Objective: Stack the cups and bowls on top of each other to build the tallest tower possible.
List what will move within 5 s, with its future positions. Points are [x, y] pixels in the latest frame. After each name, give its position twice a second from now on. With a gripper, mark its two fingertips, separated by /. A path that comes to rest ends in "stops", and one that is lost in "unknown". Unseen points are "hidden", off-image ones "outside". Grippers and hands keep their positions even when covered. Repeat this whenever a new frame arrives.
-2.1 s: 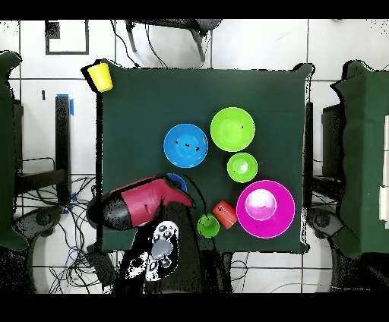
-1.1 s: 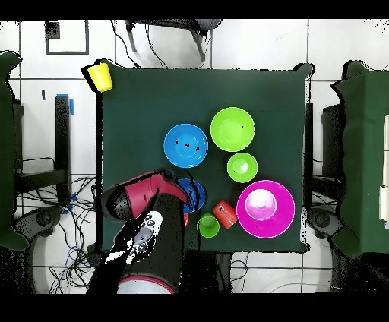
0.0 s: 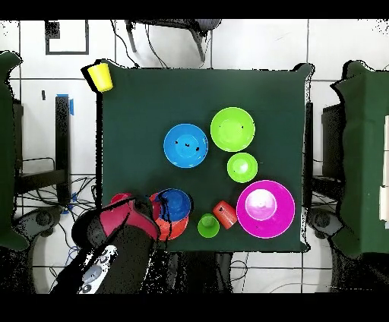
small dark blue bowl: [174, 205] [171, 209] [177, 209] [180, 216] [175, 222] [168, 225] [165, 224] [167, 222] stops
gripper: [164, 201]/[164, 201] [161, 203]/[161, 203] [167, 202]/[167, 202] [171, 208]/[171, 208] [168, 216]/[168, 216] [159, 218]/[159, 218] [156, 217]/[156, 217] [158, 214]/[158, 214] stops

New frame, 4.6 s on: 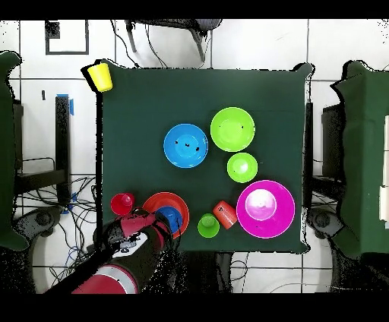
gripper: [159, 214]/[159, 214] [159, 214]/[159, 214] [156, 213]/[162, 216] [155, 213]/[164, 218] [154, 213]/[163, 218] [148, 211]/[157, 216] [138, 211]/[147, 216] [131, 211]/[141, 217] [122, 206]/[133, 212] [119, 207]/[129, 212] [118, 203]/[129, 208]

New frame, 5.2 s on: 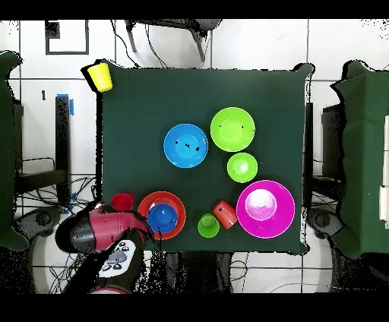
gripper: [115, 206]/[125, 211] [112, 210]/[123, 214] [113, 208]/[123, 213] [113, 208]/[124, 213] [113, 206]/[123, 211] [110, 206]/[120, 211] [108, 204]/[118, 208] [107, 204]/[118, 209] stops

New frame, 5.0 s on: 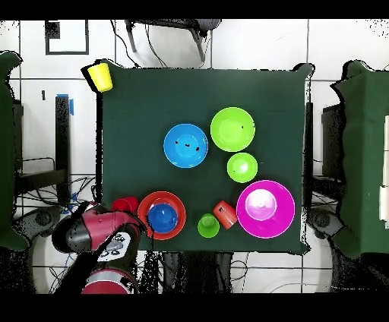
small dark blue bowl: [162, 218] [162, 218] [162, 218] [163, 218] [169, 221] stops
orange-red bowl: [162, 215] [162, 215] [162, 215] [163, 215] [169, 219] stops
dark red cup: [125, 207] [125, 207] [126, 206] [128, 205] [136, 208] [136, 200] [129, 192] hidden hidden hidden hidden
gripper: [105, 205]/[116, 210] [107, 205]/[117, 210] [114, 205]/[124, 210] [121, 206]/[128, 209] [129, 204]/[129, 204] [129, 195]/[129, 195] [121, 187]/[121, 187] [121, 193]/[121, 193] [128, 193]/[128, 193] [129, 189]/[129, 189] [134, 186]/[134, 186]

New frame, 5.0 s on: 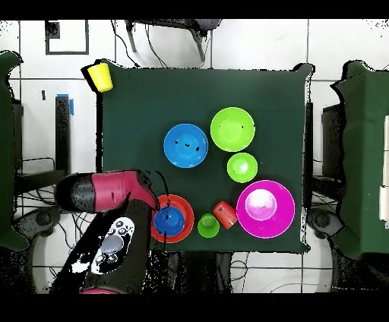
gripper: [135, 186]/[135, 186] [159, 187]/[159, 187] [181, 197]/[181, 197] [182, 200]/[182, 200] [177, 203]/[177, 203] [167, 213]/[167, 213] [164, 219]/[164, 219] [162, 219]/[162, 219] [159, 220]/[159, 220] [160, 223]/[160, 223] [162, 225]/[162, 225]

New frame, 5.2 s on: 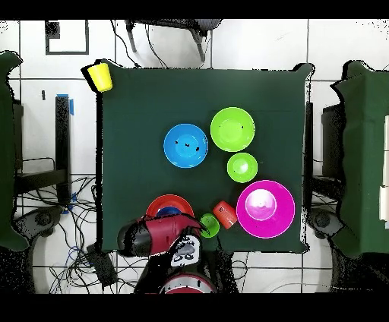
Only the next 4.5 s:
gripper: [164, 225]/[164, 225] [164, 219]/[164, 219] [164, 217]/[164, 217] [164, 218]/[164, 218] [160, 215]/[170, 220] [160, 215]/[170, 220] [159, 213]/[169, 218] [155, 209]/[165, 214] [153, 206]/[164, 212] [148, 206]/[159, 211]

